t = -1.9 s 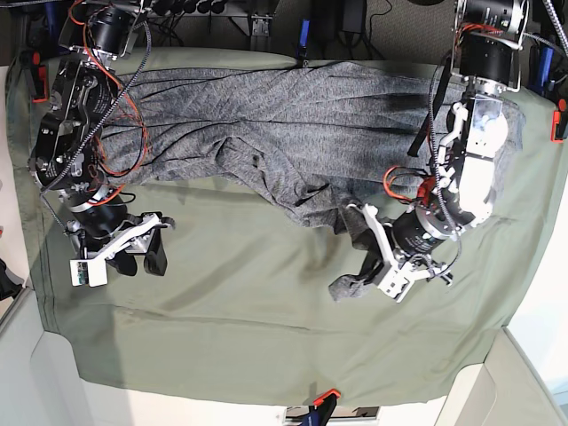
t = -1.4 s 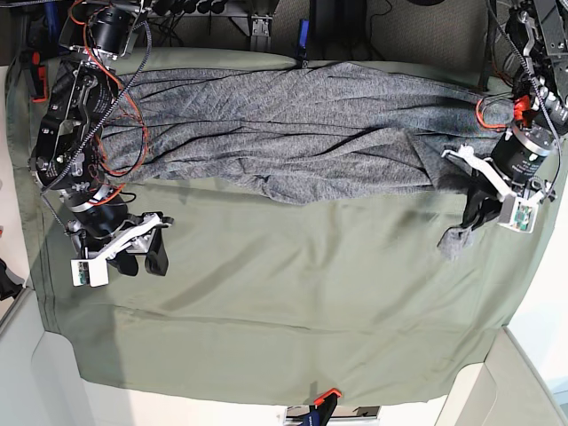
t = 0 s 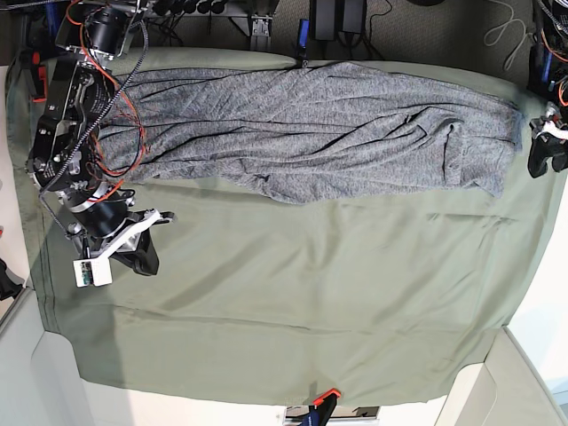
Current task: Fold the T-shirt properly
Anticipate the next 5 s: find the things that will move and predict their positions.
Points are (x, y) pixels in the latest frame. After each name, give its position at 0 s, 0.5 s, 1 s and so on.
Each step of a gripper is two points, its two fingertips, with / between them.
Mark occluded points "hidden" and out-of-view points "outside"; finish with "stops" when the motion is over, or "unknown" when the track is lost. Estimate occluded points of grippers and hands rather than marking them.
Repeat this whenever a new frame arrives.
robot's left gripper: (552, 169)/(529, 174) (537, 152)/(522, 162) (512, 145)/(494, 150) (485, 150)/(474, 156) (500, 147)/(485, 153) (505, 155)/(487, 159) (519, 170)/(496, 168) (512, 153)/(490, 152) (501, 142)/(481, 143) (485, 146)/(472, 145) (492, 165)/(490, 165)
robot's right gripper: (149, 274)/(148, 274) (150, 271)/(149, 271) (151, 269)/(150, 269) (151, 268)/(150, 268) (154, 262)/(154, 262) stops

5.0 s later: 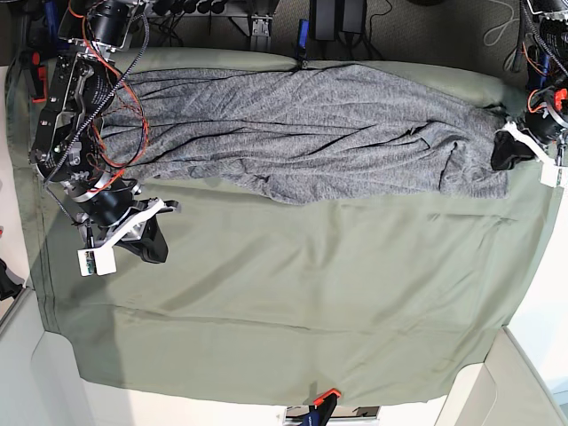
grey T-shirt: (300, 134) (322, 142) (310, 141) (283, 137) (270, 134) (271, 135) (272, 136) (272, 136) (273, 136) (273, 137) (300, 141)
robot's left gripper: (492, 165)/(490, 165) (528, 197)/(526, 196) (506, 215)/(503, 213) (369, 163)/(366, 160) (300, 153)/(292, 143) (287, 159)/(267, 131) (358, 178)/(352, 173) (351, 153)/(347, 151) (352, 163)/(348, 160) (373, 178)/(369, 174) (443, 168)/(439, 166)
robot's right gripper: (158, 262)/(157, 262) (158, 262)/(157, 262) (158, 262)/(157, 262) (159, 263)/(159, 263) (165, 259)/(165, 259) (150, 269)/(146, 269) (111, 204)/(81, 206) (116, 143)/(88, 144) (163, 135)/(135, 141) (145, 170)/(143, 170) (177, 196)/(175, 196)

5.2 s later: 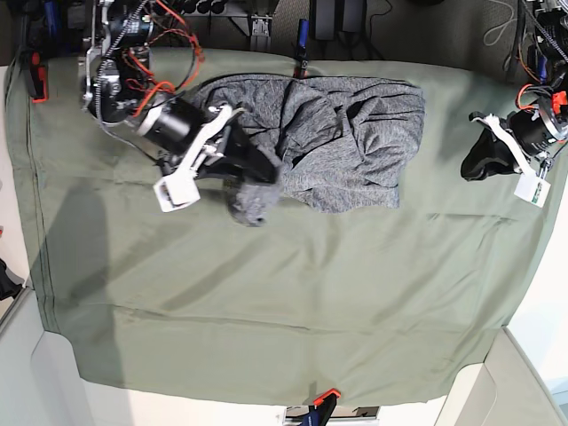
grey T-shirt: (318, 142) (348, 142) (351, 143) (350, 142) (348, 142) (348, 142) (347, 147) (343, 161) (361, 167) (332, 168) (327, 180)
robot's left gripper: (463, 173)/(459, 171) (481, 177)/(477, 176) (484, 181)/(481, 180) (482, 177)/(479, 175) (395, 92)/(393, 89) (389, 88)/(386, 85) (403, 119)/(401, 117) (409, 183)/(407, 181) (420, 208)/(417, 207) (358, 224)/(356, 223) (334, 253)/(332, 251)
robot's right gripper: (262, 186)/(260, 187) (404, 155)/(402, 157) (441, 119)/(421, 148) (393, 189)/(369, 216) (262, 271)/(262, 272) (278, 244)/(278, 244) (287, 242)/(287, 242) (288, 240)/(287, 240) (286, 237)/(286, 237) (282, 239)/(282, 239) (238, 265)/(238, 265)

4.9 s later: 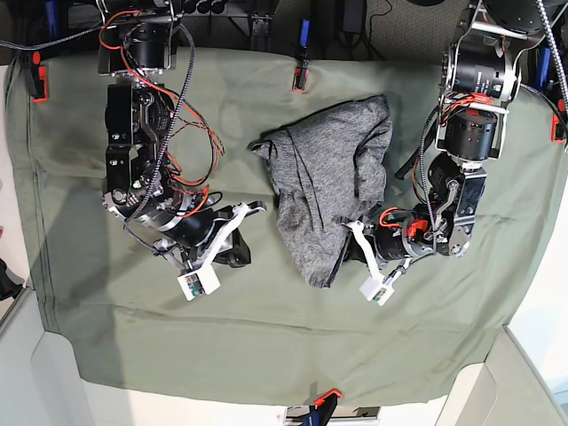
grey T-shirt: (327, 179) (329, 181) (329, 181) (332, 181) (334, 180) (335, 180) (342, 178) stops
robot's left gripper: (336, 251)/(334, 250) (380, 294)/(378, 292) (357, 175)/(354, 173) (382, 199)/(380, 196) (399, 167)/(396, 165) (377, 177)/(374, 175) (386, 224)/(383, 222) (424, 206)/(422, 204) (466, 120)/(463, 118) outside outside
robot's right gripper: (243, 265)/(242, 265) (229, 231)/(229, 231) (239, 225)/(239, 225) (262, 193)/(262, 193) (270, 190)/(270, 190) (299, 156)/(299, 156) (319, 138)/(319, 138) (283, 169)/(283, 169) (188, 127)/(188, 127) (173, 25)/(173, 25) outside

